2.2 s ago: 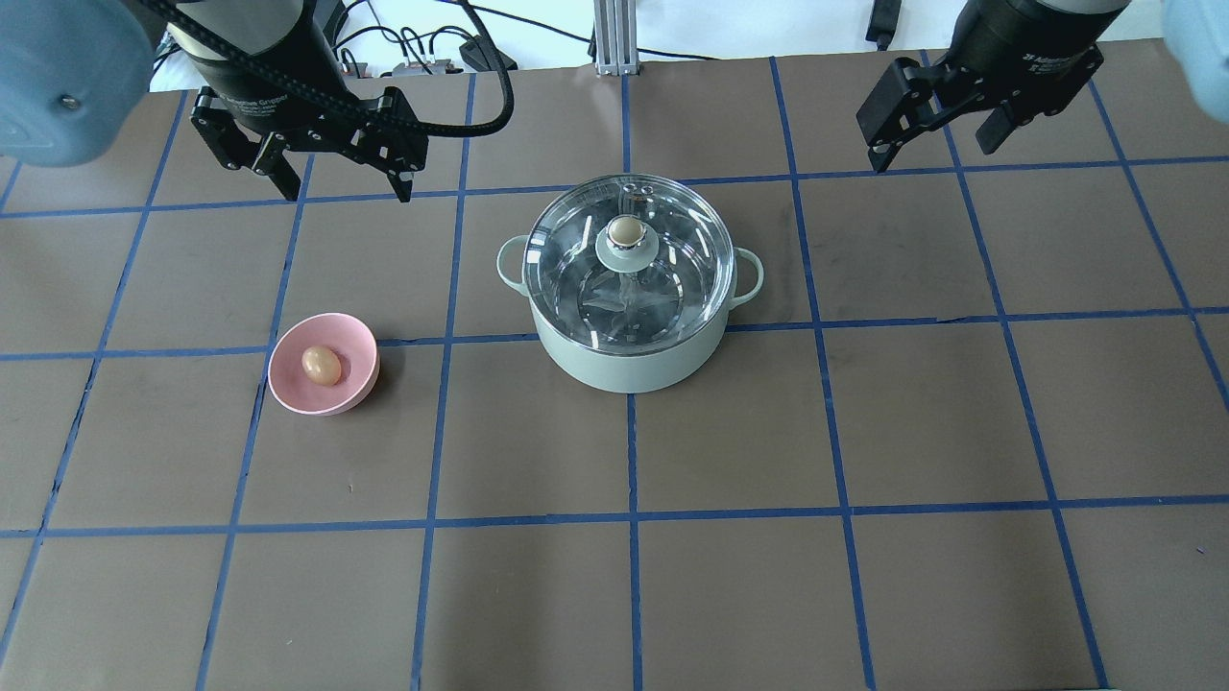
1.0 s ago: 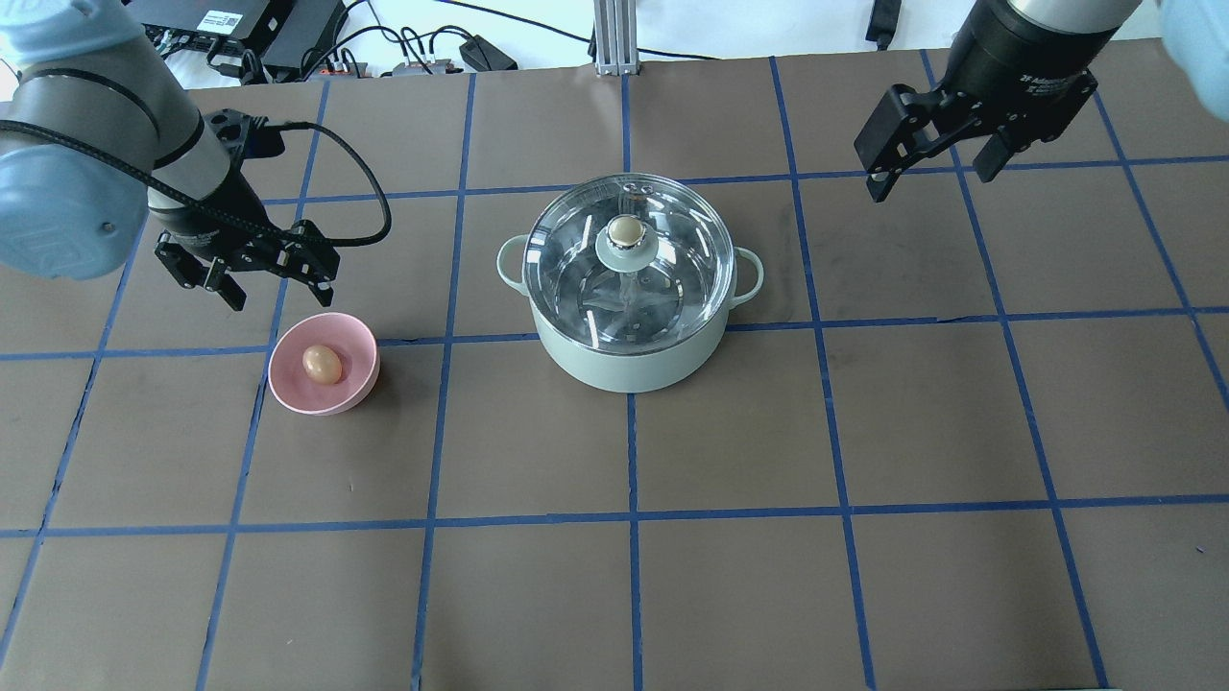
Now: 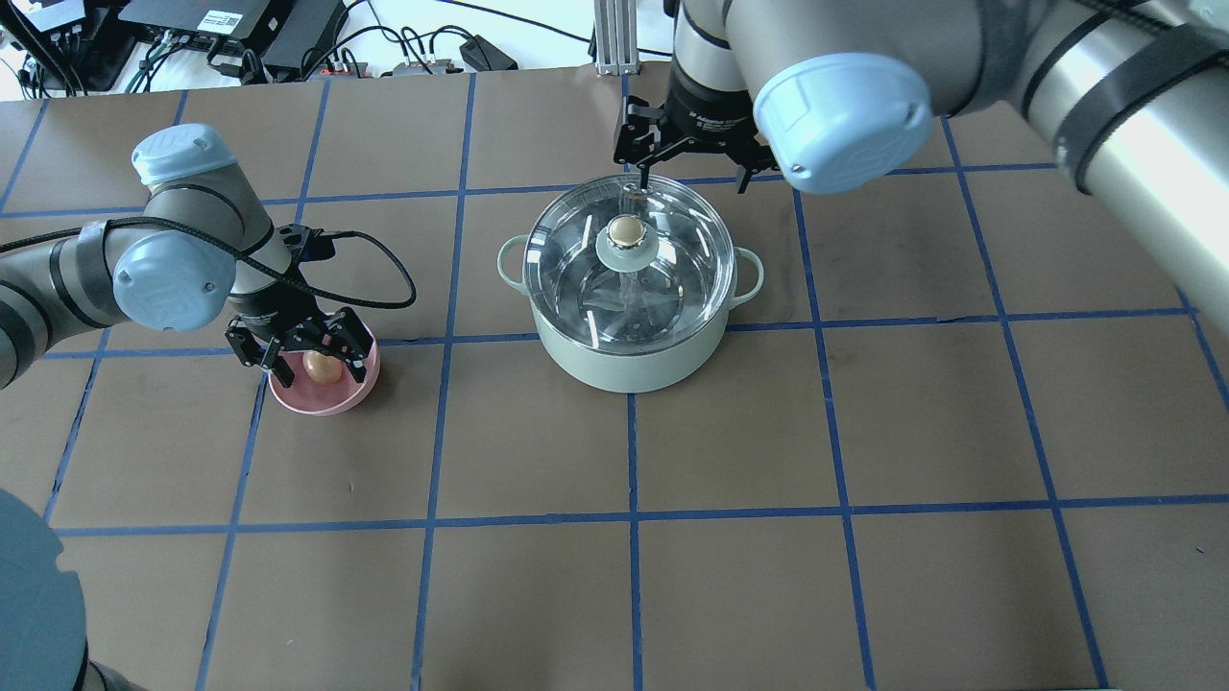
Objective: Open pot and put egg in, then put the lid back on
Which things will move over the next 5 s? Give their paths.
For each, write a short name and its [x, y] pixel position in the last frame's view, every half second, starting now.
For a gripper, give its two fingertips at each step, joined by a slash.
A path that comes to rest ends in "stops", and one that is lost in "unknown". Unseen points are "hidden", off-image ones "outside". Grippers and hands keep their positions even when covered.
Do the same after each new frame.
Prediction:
glass pot lid: [630, 263] [630, 263] [630, 263] [628, 264] [657, 244] [697, 216] [818, 190] [923, 174] [985, 166] [1009, 165] [1033, 163]
brown egg: [321, 363] [321, 363] [321, 363] [321, 363] [324, 362] [329, 361] hidden [350, 340] [347, 341] [342, 343] [337, 345]
robot's left gripper: [294, 383]/[361, 378] [298, 375]/[363, 371] [300, 374]/[365, 370] [301, 372]/[365, 368] [306, 374]/[365, 370] [315, 376]/[365, 373] [323, 376]/[361, 374] [331, 367]/[348, 366] [319, 360]/[347, 358] [306, 359]/[364, 355] [317, 357]/[366, 354]
robot's right gripper: [647, 178]/[735, 185] [589, 204]/[667, 216] [587, 219]/[657, 230] [599, 224]/[644, 231] [600, 216]/[640, 221] [666, 170]/[709, 174] [796, 148]/[841, 147] [904, 133]/[950, 129] [974, 127]/[1020, 122] [1011, 125]/[1058, 120] [1009, 128]/[1054, 122]

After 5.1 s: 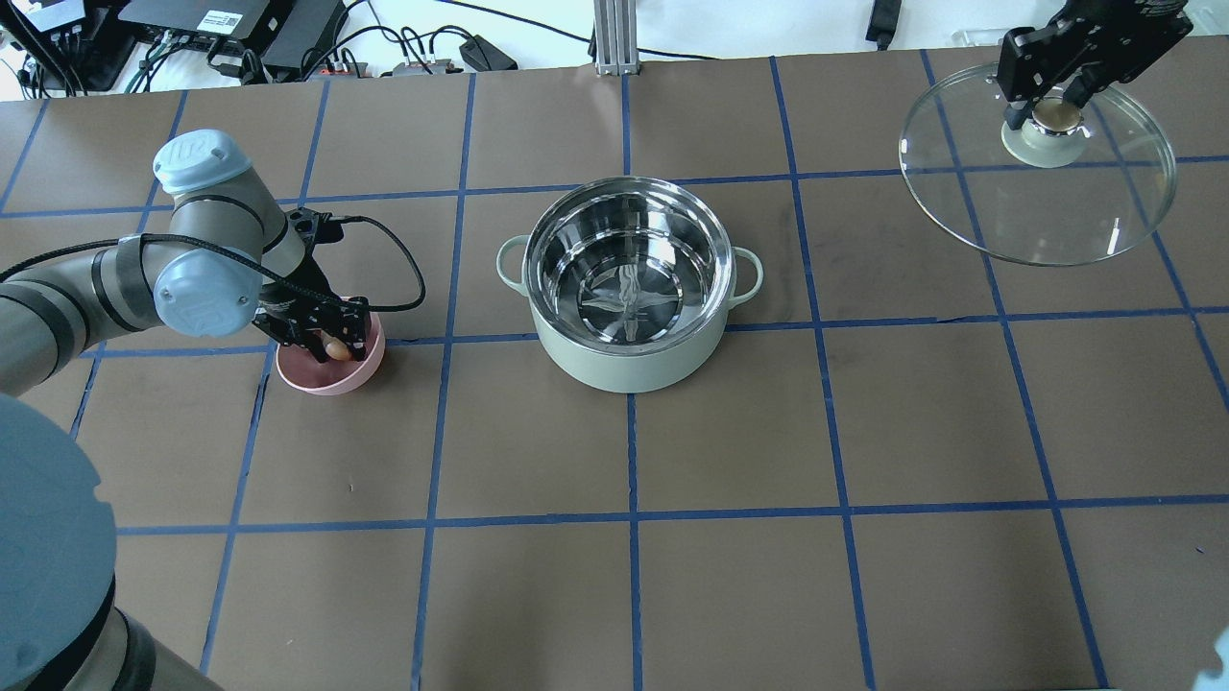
brown egg: [336, 345] [335, 342] [329, 326] [381, 302] [492, 277] [599, 254] [612, 265] [625, 276] [640, 286] [682, 284] [686, 291]
robot's left gripper: [325, 357]/[362, 355] [331, 356]/[362, 354] [318, 342]/[351, 340] [355, 289]/[391, 286] [488, 234]/[526, 233] [590, 264]/[625, 264] [603, 291]/[636, 293] [615, 305]/[647, 306] [602, 285]/[664, 288] [567, 271]/[646, 275] [438, 289]/[533, 290]

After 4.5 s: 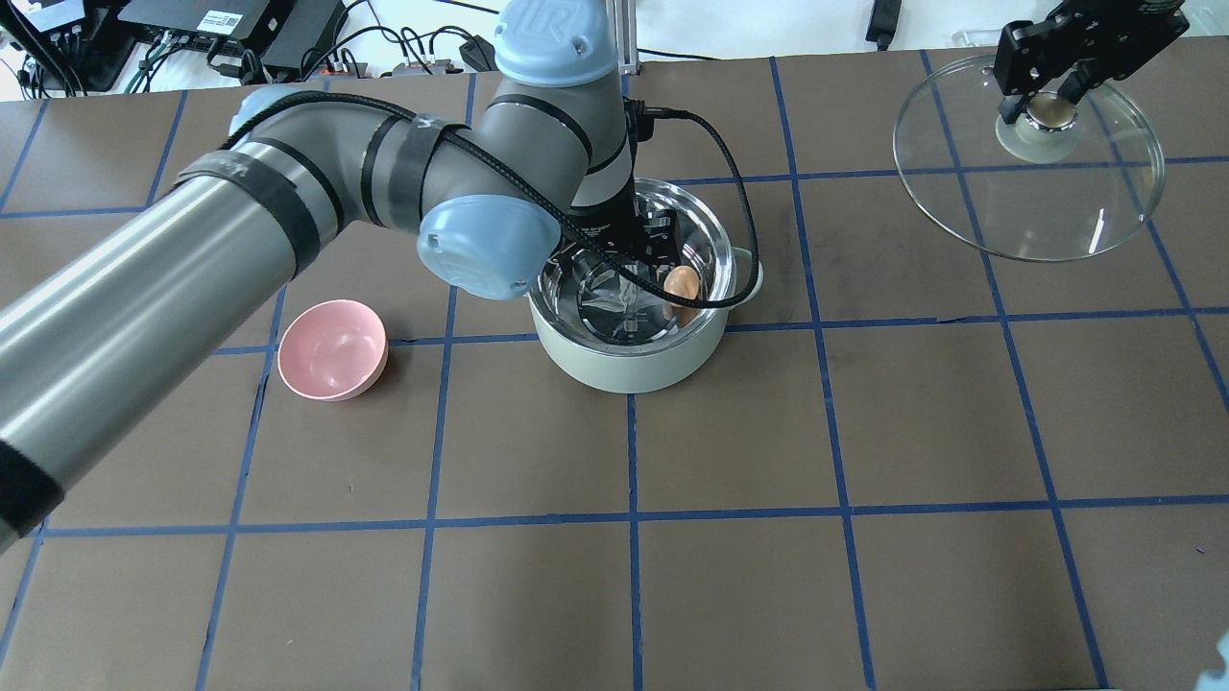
glass pot lid: [1029, 157] [1029, 157] [1022, 153] [935, 159] [824, 169] [715, 179] [661, 209] [639, 230] [632, 243] [630, 251] [627, 259]
robot's left gripper: [571, 271]/[650, 275] [445, 288]/[541, 289] [324, 278]/[428, 274] [309, 271]/[413, 266] stops
robot's right gripper: [1002, 122]/[1048, 117] [1002, 122]/[1048, 118] [998, 119]/[1044, 115] [941, 102]/[988, 104] [838, 103]/[883, 109] [699, 132]/[741, 143] [637, 165]/[676, 178] [624, 182]/[662, 195] [612, 205]/[651, 215] [601, 215]/[640, 225] [600, 219]/[639, 229]

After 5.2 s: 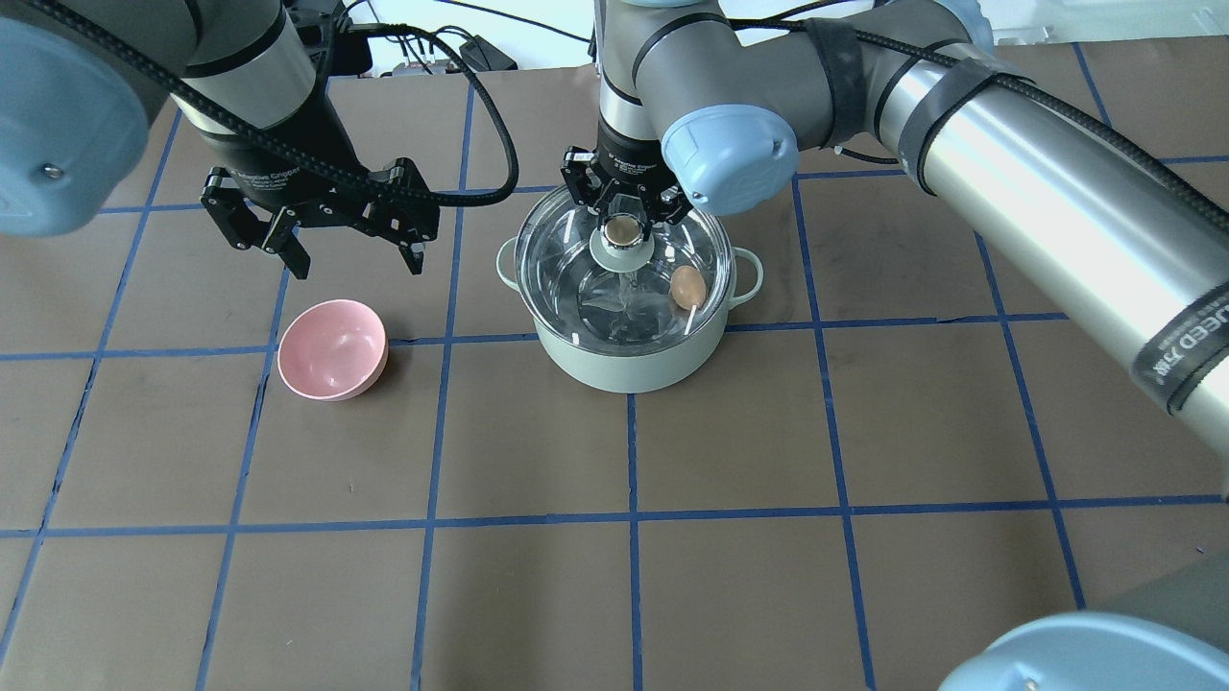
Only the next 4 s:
robot's right gripper: [601, 223]/[639, 232] [603, 223]/[642, 232] [604, 225]/[643, 233] [604, 222]/[645, 231] [604, 206]/[650, 216] [679, 161]/[737, 172] [814, 152]/[918, 155] [828, 174]/[932, 174] [828, 179]/[932, 179]

